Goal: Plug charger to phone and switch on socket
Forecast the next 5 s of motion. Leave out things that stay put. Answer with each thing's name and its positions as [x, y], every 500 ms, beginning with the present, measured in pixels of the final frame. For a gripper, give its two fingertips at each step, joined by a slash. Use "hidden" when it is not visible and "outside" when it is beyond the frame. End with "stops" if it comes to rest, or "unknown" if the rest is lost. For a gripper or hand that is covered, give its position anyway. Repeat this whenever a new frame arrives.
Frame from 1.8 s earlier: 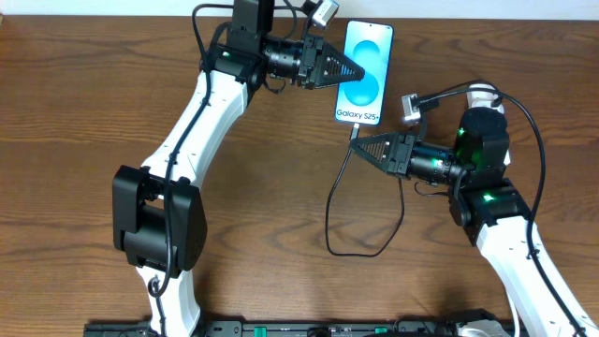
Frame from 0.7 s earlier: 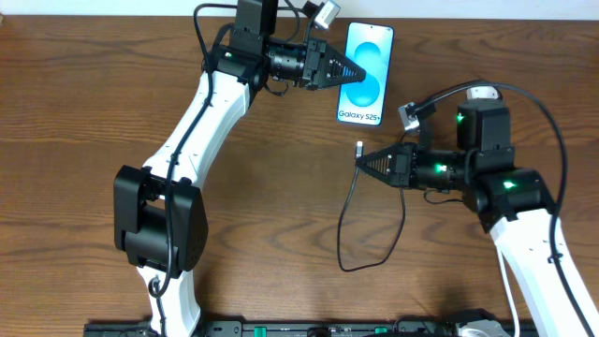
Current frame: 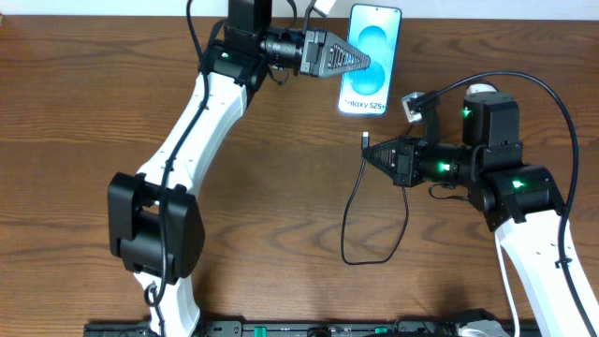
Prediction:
robot's right gripper: [364, 153]/[364, 153] [359, 150]/[359, 150] [360, 147]/[360, 147] [361, 139]/[361, 139] [361, 134]/[361, 134] [359, 129]/[359, 129] [357, 137]/[357, 137] stops

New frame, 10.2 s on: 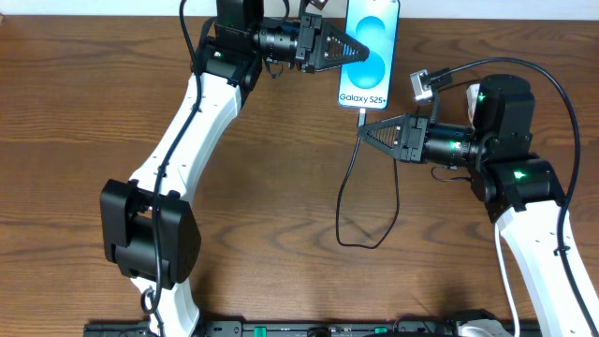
Galaxy S25+ phone: [369, 52] [372, 53] [372, 53] [373, 53] [374, 55] [374, 57] [357, 87] [339, 117] [333, 131] [331, 141] [328, 145]
black charger cable: [397, 182] [397, 182] [397, 182] [397, 182] [396, 182] [396, 182] [399, 186] [403, 191] [406, 194] [410, 197] [411, 197]
robot's left gripper: [367, 53]/[367, 53] [370, 54]/[370, 54] [370, 54]/[370, 54] [372, 54]/[372, 54] [371, 52]/[371, 52] [373, 57]/[373, 57] [348, 85]/[348, 84] [335, 118]/[336, 117] [338, 139]/[339, 139] [332, 143]/[333, 143] [327, 147]/[336, 145]
robot's right gripper: [360, 131]/[360, 131] [360, 132]/[360, 132] [360, 131]/[360, 131] [364, 129]/[364, 129] [365, 124]/[365, 124] [362, 122]/[374, 126] [363, 142]/[388, 153] [373, 146]/[405, 160] [374, 160]/[408, 175] stops

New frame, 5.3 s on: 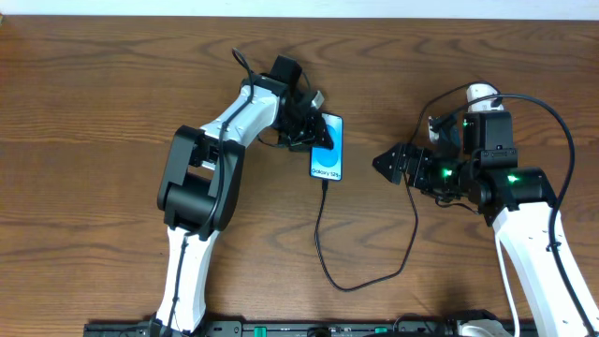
robot's left gripper: [319, 150]/[332, 147] [304, 151]/[328, 149] [262, 119]/[300, 122] [239, 76]/[285, 79] stops
robot's right gripper: [375, 162]/[408, 177] [382, 172]/[419, 189] [396, 166]/[438, 184] [471, 104]/[514, 131] [513, 108]/[548, 139] [515, 119]/[548, 149] [511, 119]/[541, 150] [504, 121]/[533, 152] [502, 121]/[529, 153] [498, 124]/[523, 157] [487, 129]/[511, 163]

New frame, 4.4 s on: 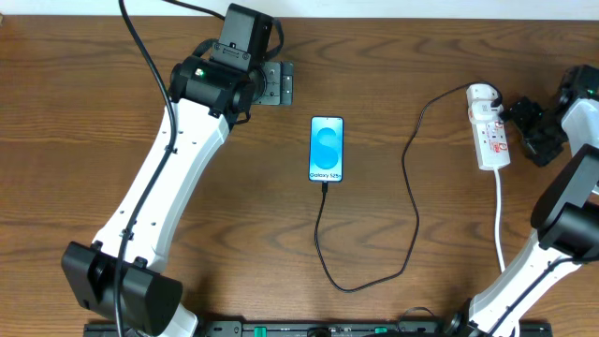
robot's right gripper: [501, 122]/[527, 155] [489, 128]/[513, 161] [498, 130]/[526, 166] [468, 141]/[506, 170] [452, 176]/[491, 202] [452, 177]/[491, 203] [453, 181]/[494, 207] [433, 186]/[478, 192] [423, 191]/[474, 184] stops

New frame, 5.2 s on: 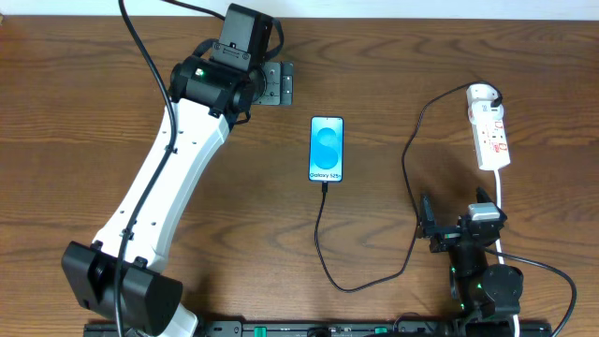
robot's left gripper: [237, 76]/[284, 79] [237, 76]/[284, 79] [237, 76]/[284, 79] [233, 92]/[280, 95] [208, 154]/[254, 160] [201, 166]/[245, 173] [196, 181]/[238, 191] [196, 186]/[237, 198] [190, 192]/[232, 203] [186, 191]/[230, 202] [173, 189]/[218, 193]

